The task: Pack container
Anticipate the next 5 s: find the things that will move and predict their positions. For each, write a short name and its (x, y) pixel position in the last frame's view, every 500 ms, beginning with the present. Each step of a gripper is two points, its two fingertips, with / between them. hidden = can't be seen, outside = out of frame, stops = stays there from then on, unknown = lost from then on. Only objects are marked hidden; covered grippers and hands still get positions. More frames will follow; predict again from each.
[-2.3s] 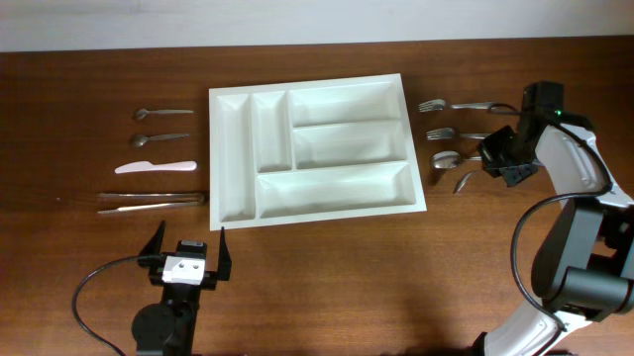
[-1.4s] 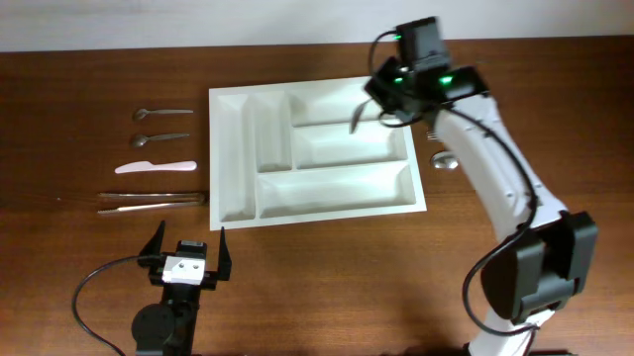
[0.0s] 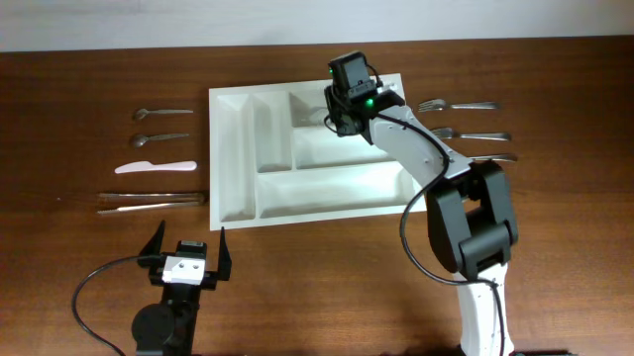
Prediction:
robot's right gripper: (336, 104)/(336, 105) (350, 106)/(350, 106) (346, 104)/(348, 113) (330, 80)/(338, 99) (376, 61)/(400, 79) (438, 86)/(475, 111) (440, 157)/(465, 186) (448, 148)/(462, 180) (469, 137)/(480, 169) (465, 156)/(472, 176) (468, 167)/(468, 167)

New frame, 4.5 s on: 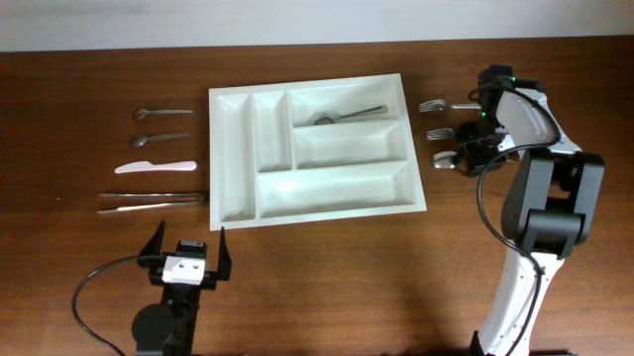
large metal spoon: (474, 159) (473, 164) (474, 152) (431, 120) (387, 87) (351, 94) (347, 100) (343, 108) stops
robot's right gripper: (465, 156)/(472, 176) (468, 167)/(468, 167) (470, 160)/(470, 161) (471, 104)/(471, 105) (375, 85)/(375, 85) (344, 77)/(344, 77) (343, 98)/(343, 98) (336, 110)/(336, 110) (326, 91)/(333, 104) (376, 67)/(390, 77) (438, 78)/(454, 103)

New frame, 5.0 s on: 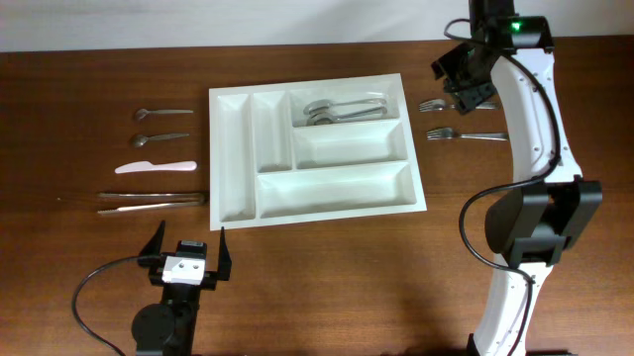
metal fork: (469, 135) (469, 135) (469, 135) (469, 135) (469, 135) (468, 135) (467, 135) (465, 134) (465, 130) (471, 115) (476, 109)
robot's right gripper: (438, 78)/(454, 103) (434, 136)/(440, 159) (460, 123)/(464, 145) (463, 115)/(468, 142) (459, 124)/(462, 146) (457, 124)/(460, 148) (457, 135)/(458, 139) (457, 137)/(457, 137) (457, 137)/(457, 137) (461, 129)/(461, 130) (469, 115)/(469, 115)

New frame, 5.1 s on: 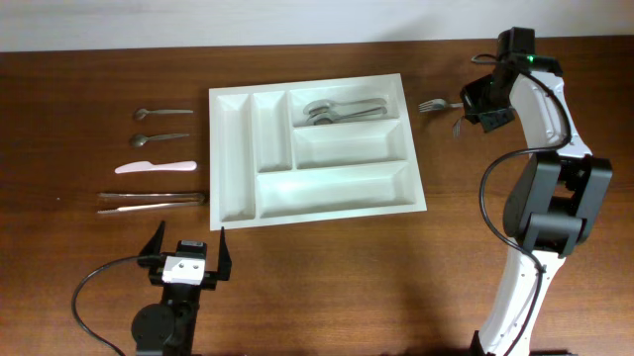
metal fork: (477, 109) (464, 127) stops
robot's right gripper: (469, 115)/(469, 115) (472, 125)/(472, 125) (468, 119)/(474, 129) (444, 113)/(452, 125) (453, 117)/(459, 128) (447, 114)/(455, 124) (465, 106)/(476, 118) (465, 116)/(476, 129) (463, 125)/(474, 138) (454, 125)/(466, 138) (456, 135)/(459, 137)

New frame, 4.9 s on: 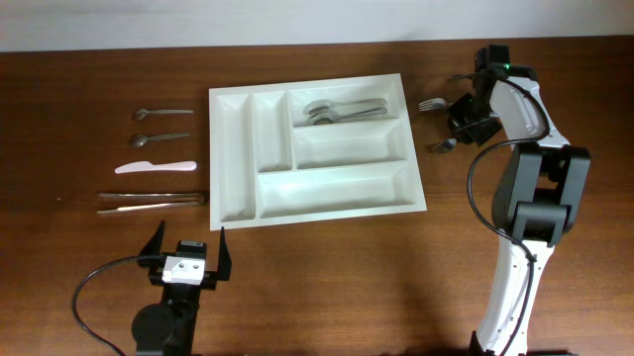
metal fork: (465, 132) (465, 127) (468, 119) (468, 118) (464, 105) (426, 110) (380, 120) (352, 129) (353, 138) (353, 147) (353, 149)
robot's right gripper: (454, 132)/(461, 140) (457, 136)/(457, 136) (458, 125)/(459, 125) (457, 125)/(457, 125) (455, 112)/(455, 112) (429, 91)/(430, 92) (364, 106)/(365, 106) (343, 140)/(343, 140) (351, 143)/(351, 143) (348, 148)/(349, 148) (349, 154)/(350, 154)

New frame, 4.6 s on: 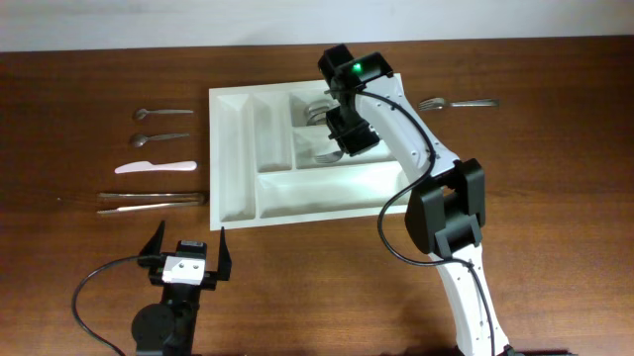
robot's right gripper: (347, 151)/(347, 151) (350, 153)/(350, 153) (344, 142)/(346, 144) (389, 66)/(414, 88) (455, 62)/(473, 88) (426, 90)/(447, 119) (449, 86)/(464, 117) (453, 84)/(466, 115) (452, 96)/(461, 121) (450, 95)/(457, 124) (449, 108)/(456, 140)

